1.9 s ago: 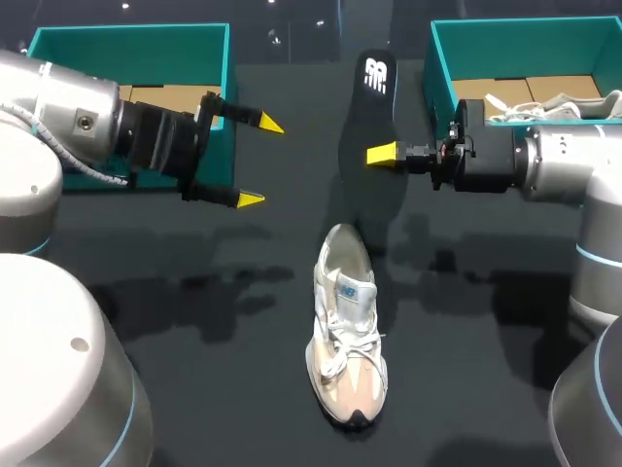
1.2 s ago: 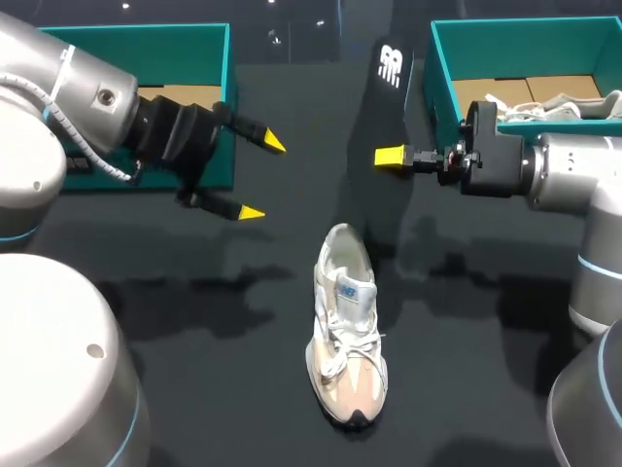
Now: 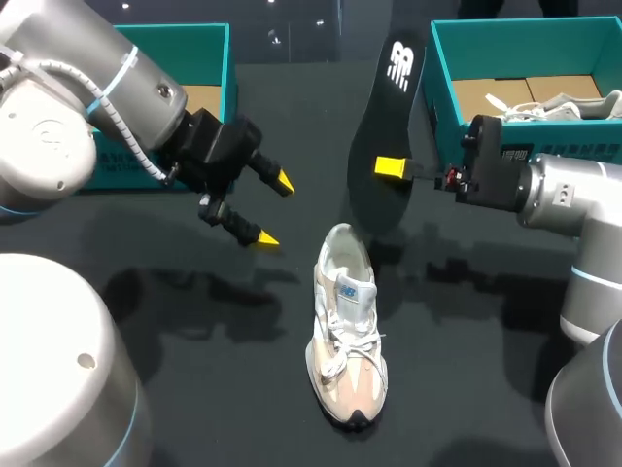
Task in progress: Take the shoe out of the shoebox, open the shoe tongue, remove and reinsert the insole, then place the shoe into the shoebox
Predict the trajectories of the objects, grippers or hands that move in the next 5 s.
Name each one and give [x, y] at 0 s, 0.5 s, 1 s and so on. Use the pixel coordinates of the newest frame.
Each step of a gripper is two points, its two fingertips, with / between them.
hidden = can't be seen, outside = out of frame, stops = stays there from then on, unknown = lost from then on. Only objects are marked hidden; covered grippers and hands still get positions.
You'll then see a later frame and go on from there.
black insole with white logo: [385, 139] [375, 154] [371, 158] [365, 166] [356, 170] [352, 174] [348, 178] [348, 186] [351, 199] [349, 218] [347, 235]
robot's left gripper: [287, 197]/[274, 243] [295, 215]/[283, 258] [299, 228]/[287, 272] [303, 238]/[293, 282] [308, 245]/[297, 289] [310, 247]/[301, 291] stops
robot's right gripper: [375, 166]/[375, 166] [366, 184]/[366, 184] [363, 187]/[363, 187] [357, 196]/[357, 195] [349, 200]/[349, 199] [346, 206]/[346, 205] [340, 209]/[340, 208] [338, 214]/[338, 213] [341, 227]/[341, 225] [339, 244]/[339, 243] [338, 262]/[338, 261]

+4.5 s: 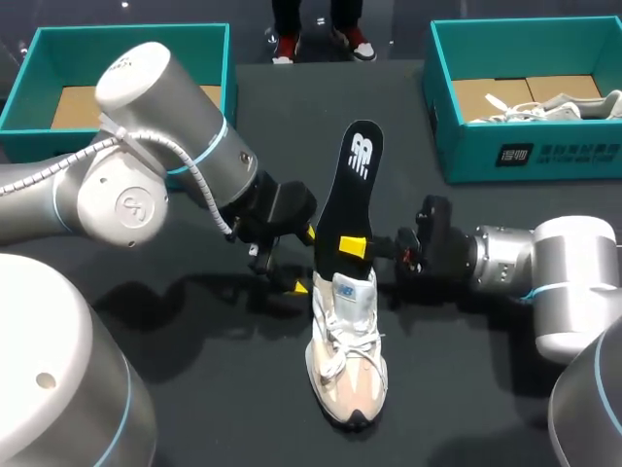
black insole with white logo: [349, 218] [347, 235] [347, 243] [346, 240] [347, 244] [349, 262] [349, 272] [348, 278] [348, 290] [348, 301] [349, 320]
robot's right gripper: [339, 244]/[339, 243] [338, 262]/[338, 261] [338, 271]/[338, 270] [336, 262]/[336, 257] [337, 241]/[337, 235] [341, 250]/[341, 249] [338, 266]/[338, 264] [338, 240]/[338, 238] [335, 269]/[335, 269] [331, 247]/[331, 242] [335, 261]/[335, 261]

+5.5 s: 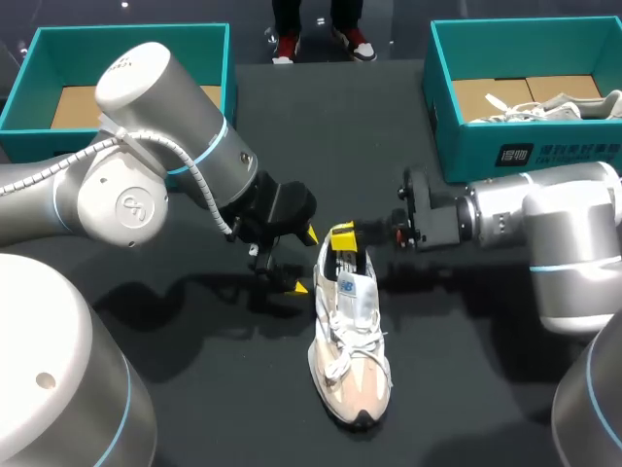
robot's left gripper: [311, 249]/[302, 292] [311, 249]/[302, 292] [311, 249]/[302, 292] [298, 241]/[287, 283] [265, 228]/[248, 270] [223, 208]/[199, 247] [191, 196]/[159, 232] [168, 175]/[130, 206] stops
robot's right gripper: [330, 245]/[330, 239] [334, 246]/[334, 246] [328, 251]/[329, 247] [350, 241]/[352, 236] [383, 233]/[387, 230] [419, 211]/[425, 213] [410, 210]/[418, 212] [386, 217]/[387, 217] [372, 225]/[372, 225] [338, 228]/[338, 228] [336, 244]/[336, 244]

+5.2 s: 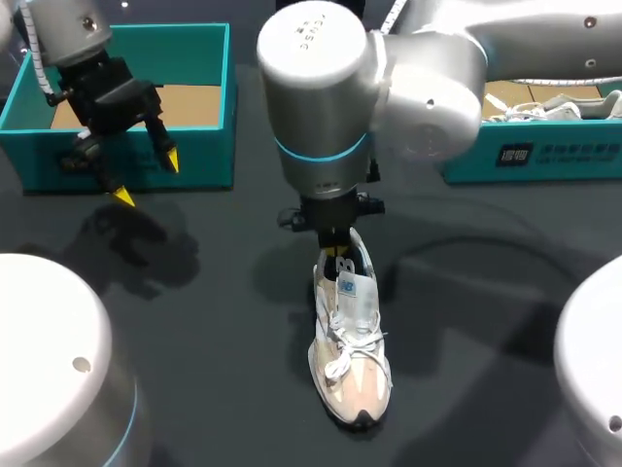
robot's right gripper: [333, 253]/[333, 253] [341, 268]/[341, 268] [351, 267]/[351, 267] [354, 279]/[354, 279] [357, 275]/[357, 275] [351, 288]/[351, 288] [350, 277]/[350, 277] [346, 284]/[346, 284] [345, 281]/[345, 281] [346, 296]/[346, 296] [342, 285]/[342, 285]

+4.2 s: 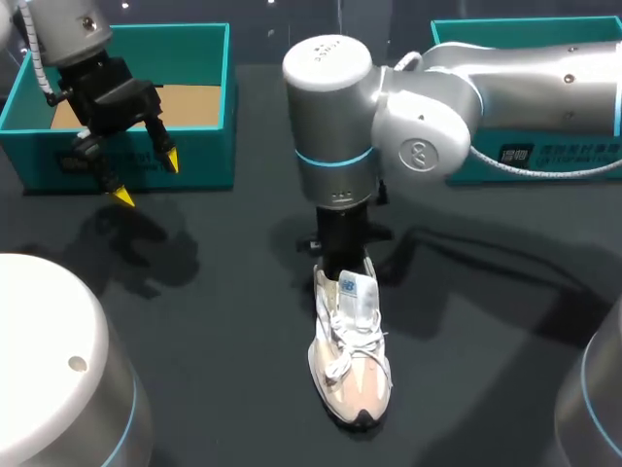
robot's right gripper: [347, 287]/[347, 287] [346, 297]/[346, 297] [342, 283]/[345, 283] [337, 288]/[353, 286] [320, 292]/[363, 288] [314, 293]/[369, 288] [315, 292]/[370, 289] [320, 290]/[367, 286] [319, 293]/[369, 287] [324, 300]/[372, 293] [322, 314]/[369, 310]

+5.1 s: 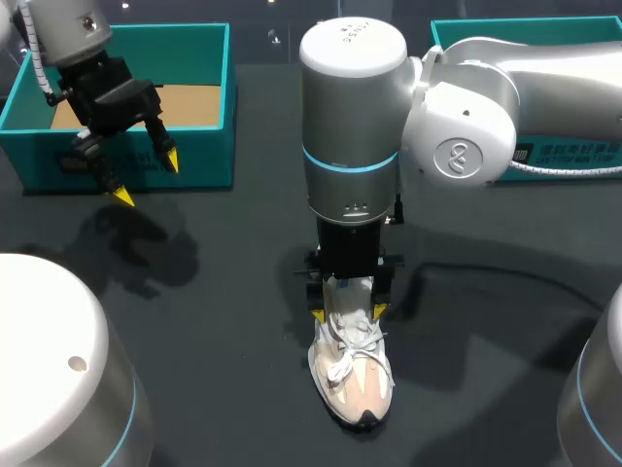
robot's right gripper: [323, 320]/[367, 316] [336, 338]/[362, 337] [339, 307]/[357, 304] [340, 301]/[358, 298] [340, 297]/[359, 294] [337, 278]/[357, 268] [319, 256]/[351, 213] [326, 257]/[336, 204] [331, 253]/[330, 202] [339, 255]/[334, 207] [339, 257]/[338, 213]

